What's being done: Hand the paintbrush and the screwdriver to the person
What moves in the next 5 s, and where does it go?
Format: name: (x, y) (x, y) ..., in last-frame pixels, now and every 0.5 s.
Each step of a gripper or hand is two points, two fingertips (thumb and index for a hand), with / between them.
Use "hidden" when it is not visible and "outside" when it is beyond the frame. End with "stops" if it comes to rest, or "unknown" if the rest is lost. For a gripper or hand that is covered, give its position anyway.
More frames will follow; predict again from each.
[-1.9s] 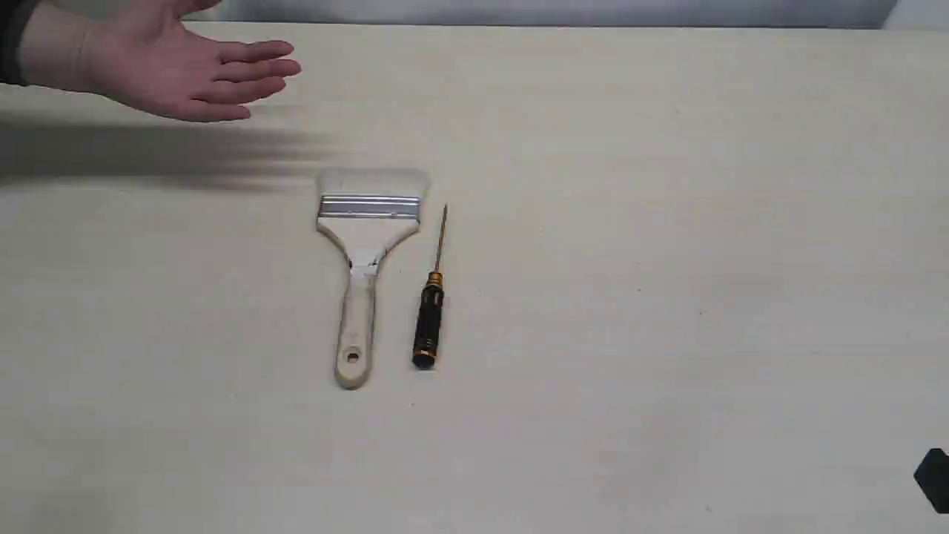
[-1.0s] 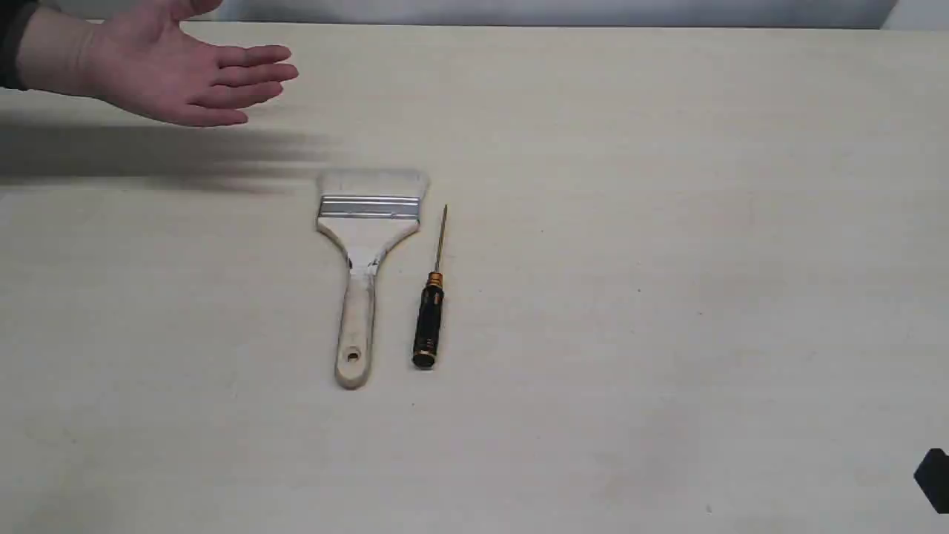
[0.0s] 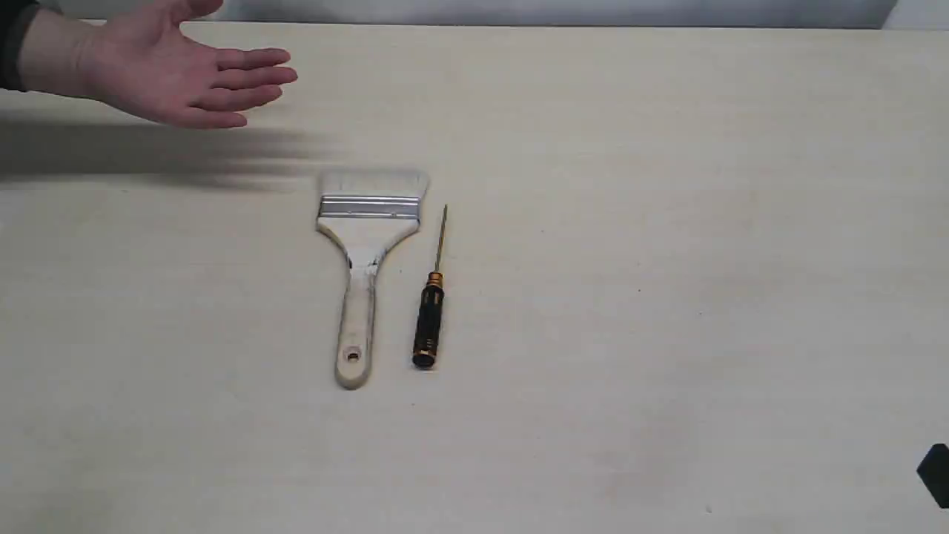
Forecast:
robot's right gripper: outside outside outside outside outside (851, 45)/(875, 38) outside outside (532, 61)/(599, 30) (441, 217)/(513, 196) (413, 261)/(481, 243)

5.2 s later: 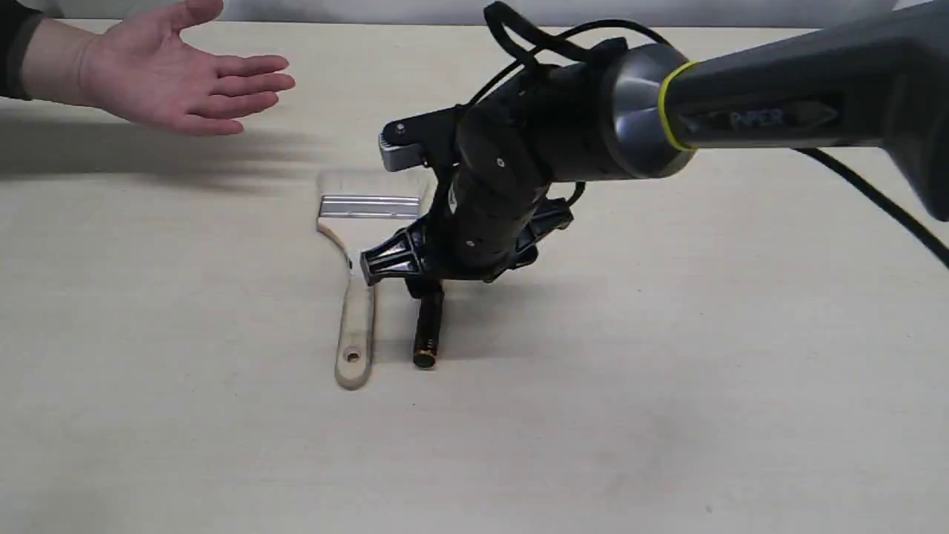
black and gold screwdriver: (433, 292) (415, 264) (397, 236) (243, 178) (120, 132) hidden hidden hidden hidden hidden hidden
person's hand: (220, 6)/(286, 62) (225, 16)/(291, 77) (230, 27)/(295, 92) (209, 78)/(293, 151) (193, 119)/(292, 199) outside outside outside (222, 0)/(294, 33) (233, 1)/(297, 49) (264, 8)/(295, 71)
robot's right gripper: (417, 289)/(482, 269) (439, 296)/(459, 289) (372, 236)/(395, 226) (90, 55)/(121, 43) (79, 156)/(139, 126) (158, 194)/(228, 156) (213, 215)/(293, 188) (274, 239)/(342, 212) (331, 281)/(393, 261) (342, 294)/(385, 281) (347, 293)/(378, 280)

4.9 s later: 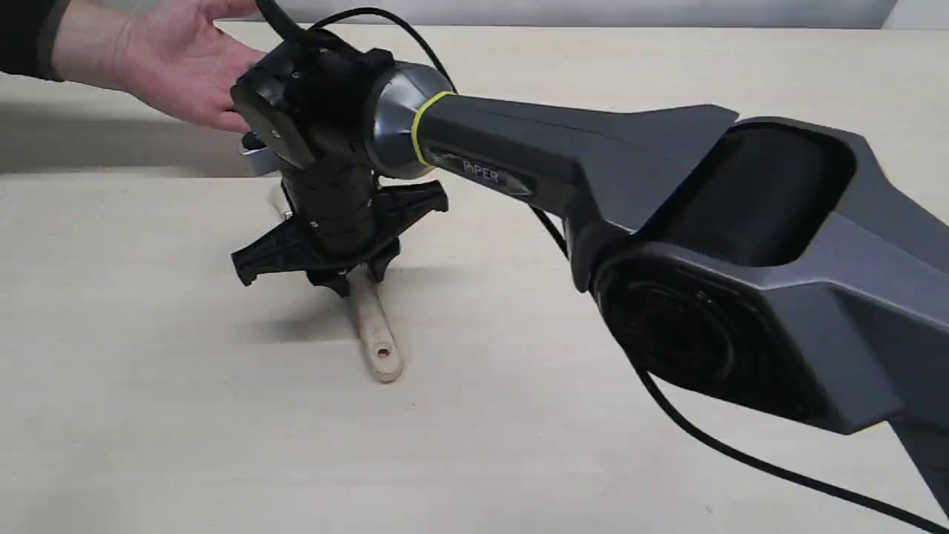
wide paintbrush with wooden handle: (351, 261) (357, 254) (292, 195) (219, 133) hidden hidden hidden hidden hidden hidden hidden
person's hand: (264, 4)/(297, 67) (264, 22)/(289, 86) (240, 45)/(295, 117) (212, 71)/(301, 153) outside outside outside outside outside outside outside
robot's right gripper: (347, 293)/(378, 281) (353, 280)/(382, 264) (272, 174)/(310, 155) (178, 104)/(215, 84) (193, 140)/(247, 105) outside outside (463, 0)/outside (596, 153)/(604, 149) (664, 261)/(670, 258) (722, 222)/(729, 219)

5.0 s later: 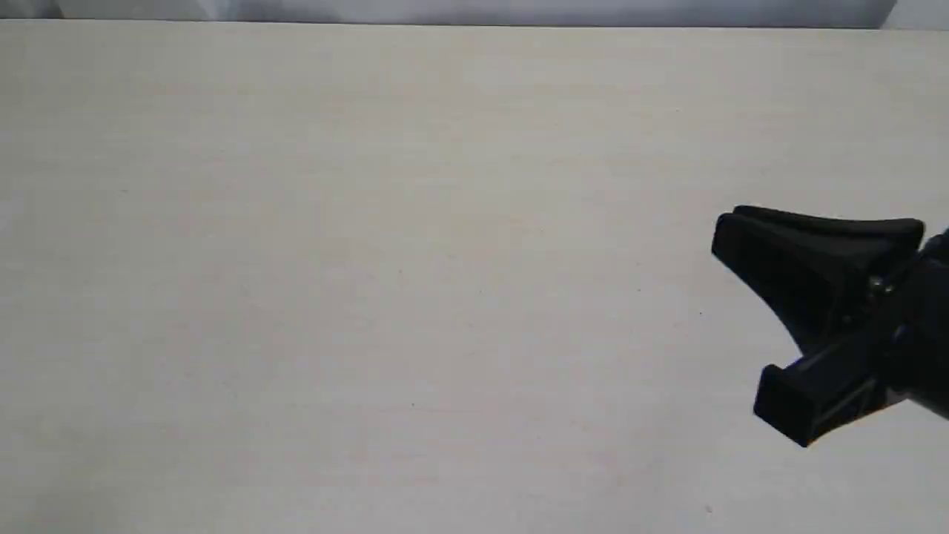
robot's right gripper: (722, 222)/(729, 219) (934, 207)/(942, 204) outside outside outside outside outside outside outside outside outside

